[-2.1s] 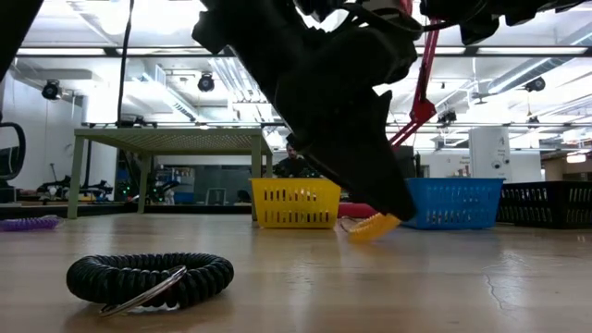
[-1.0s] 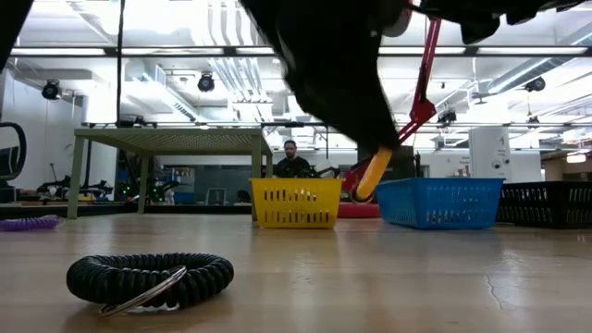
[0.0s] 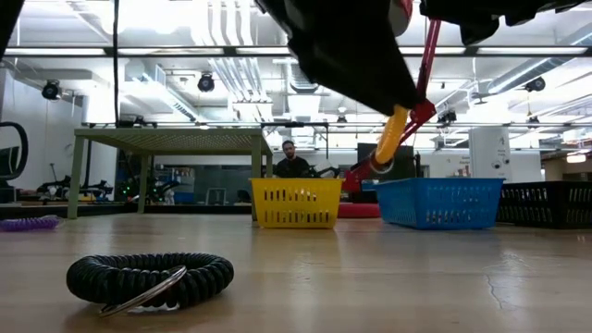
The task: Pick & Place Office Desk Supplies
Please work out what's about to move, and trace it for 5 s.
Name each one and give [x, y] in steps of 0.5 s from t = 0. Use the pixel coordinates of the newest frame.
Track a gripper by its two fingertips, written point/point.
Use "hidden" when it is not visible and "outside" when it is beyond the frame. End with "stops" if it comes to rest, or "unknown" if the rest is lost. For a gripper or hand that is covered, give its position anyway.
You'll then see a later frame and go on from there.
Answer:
orange coil keychain: [391, 136] [401, 127] stops
robot's left gripper: [393, 111]/[411, 104] [402, 101]/[423, 91] stops
robot's right gripper: [424, 6]/[420, 11] [424, 1]/[421, 10] [459, 53]/[452, 62] [471, 121]/[462, 126] [455, 97]/[448, 103] [444, 99]/[438, 104] [441, 103]/[436, 107] [438, 107]/[431, 123] [428, 148]/[414, 154] [416, 138]/[408, 144] [399, 119]/[393, 127]

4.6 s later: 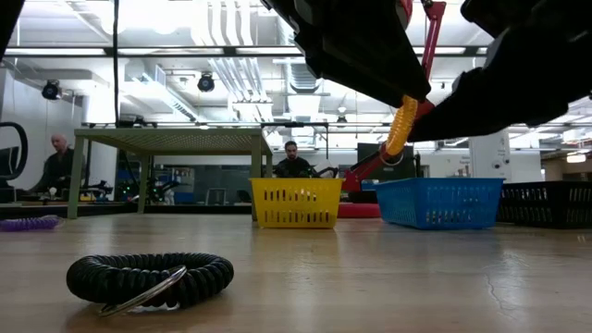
orange coil keychain: [401, 128] [402, 127] [403, 127] [404, 127] [405, 127] [412, 129] [430, 134] [451, 125] [492, 112] [537, 113] [532, 141]
robot's left gripper: [402, 101]/[421, 93] [401, 102]/[420, 93] [402, 101]/[422, 93] [402, 101]/[422, 93] [402, 102]/[422, 93] [402, 102]/[422, 93] [402, 102]/[422, 93] [402, 102]/[422, 93] [403, 101]/[420, 96] [389, 49]/[405, 49] outside
robot's right gripper: [413, 133]/[405, 140] [397, 121]/[392, 129] [395, 124]/[390, 127] [390, 123]/[389, 123] [392, 128]/[392, 128] [395, 112]/[395, 113] [419, 128]/[418, 128] [451, 131]/[448, 133] [508, 108]/[507, 112] [519, 106]/[522, 108] [511, 133]/[516, 133]

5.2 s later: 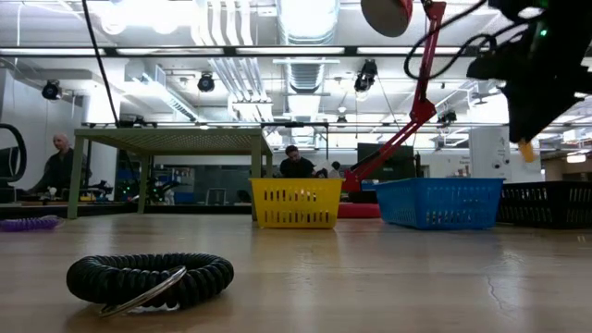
orange coil keychain: [524, 148] [529, 216] stops
robot's left gripper: outside outside outside outside [280, 10]/outside [206, 62]/[231, 48] [99, 140]/[131, 141] [63, 153]/[92, 161] [67, 152]/[91, 160] [24, 161]/[47, 174] [19, 200]/[43, 202]
robot's right gripper: [513, 143]/[520, 144] [520, 173]/[532, 173] [520, 175]/[537, 176] [517, 174]/[533, 175] [516, 174]/[532, 175] [514, 174]/[529, 175] [513, 174]/[529, 175] stops

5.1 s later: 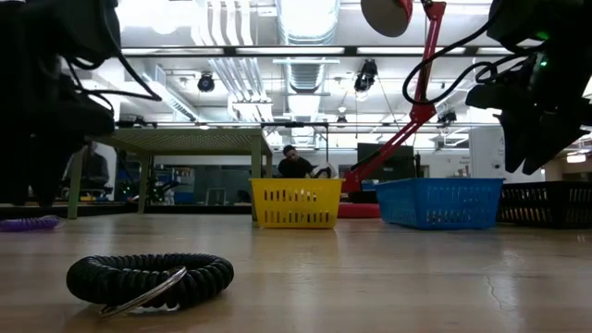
purple coil keychain: [29, 224] [29, 224] [29, 224] [26, 225] [32, 223] [98, 188] [201, 132] [281, 105] [372, 104] [441, 132] [457, 187]
robot's left gripper: [17, 204]/[43, 205] [27, 220]/[57, 218] [32, 230]/[58, 228] [47, 228]/[51, 228] [48, 228]/[54, 227] [100, 190]/[105, 188] [218, 113]/[221, 109] [284, 91]/[286, 88] [386, 83]/[389, 81] [452, 115]/[457, 113] [470, 170]/[475, 169]
robot's right gripper: [509, 173]/[524, 175] [509, 173]/[523, 175] [508, 173]/[523, 175] [507, 173]/[521, 175] [506, 173]/[520, 175] [506, 172]/[519, 175] [505, 172]/[519, 175] [503, 172]/[516, 174] [503, 172]/[515, 174] stops

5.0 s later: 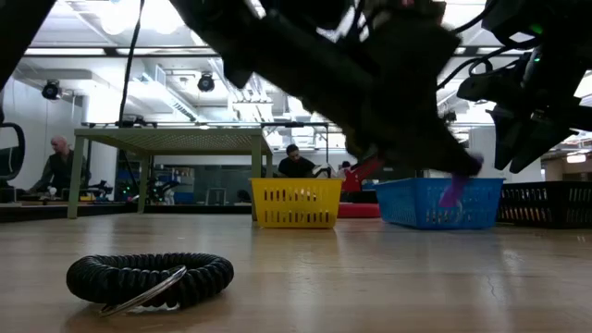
purple coil keychain: [457, 187] [455, 213] [475, 235] stops
robot's left gripper: [470, 170]/[475, 169] [466, 204]/[473, 205] [461, 202]/[482, 203] [455, 148]/[475, 145] outside outside outside outside [134, 23]/[111, 13] [133, 52]/[110, 48] [131, 70]/[106, 69]
robot's right gripper: [498, 171]/[510, 173] [497, 170]/[508, 173] [496, 170]/[507, 173] [496, 170]/[507, 173] [492, 169]/[503, 172] [489, 168]/[499, 171] [487, 167]/[498, 171] [486, 167]/[496, 170] [486, 167]/[495, 170] stops

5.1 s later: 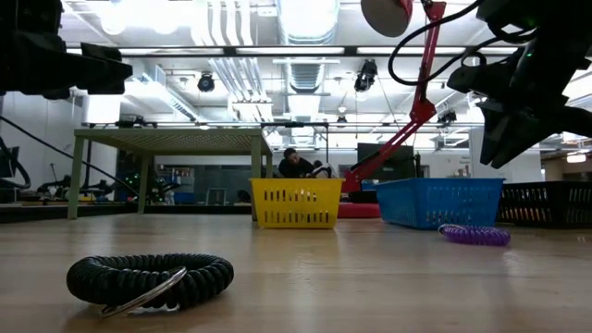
robot's left gripper: [131, 70]/[106, 69] [131, 70]/[106, 69] [131, 70]/[106, 69] [129, 82]/[104, 82] [124, 105]/[97, 108] stops
robot's right gripper: [483, 165]/[491, 168] [473, 159]/[482, 162] [457, 151]/[463, 154] [405, 78]/[411, 94] [407, 49]/[413, 90] [439, 79]/[471, 113] [474, 145]/[508, 154] [474, 201]/[507, 200] [474, 236]/[508, 236] [480, 244]/[500, 244] [473, 237]/[477, 237]

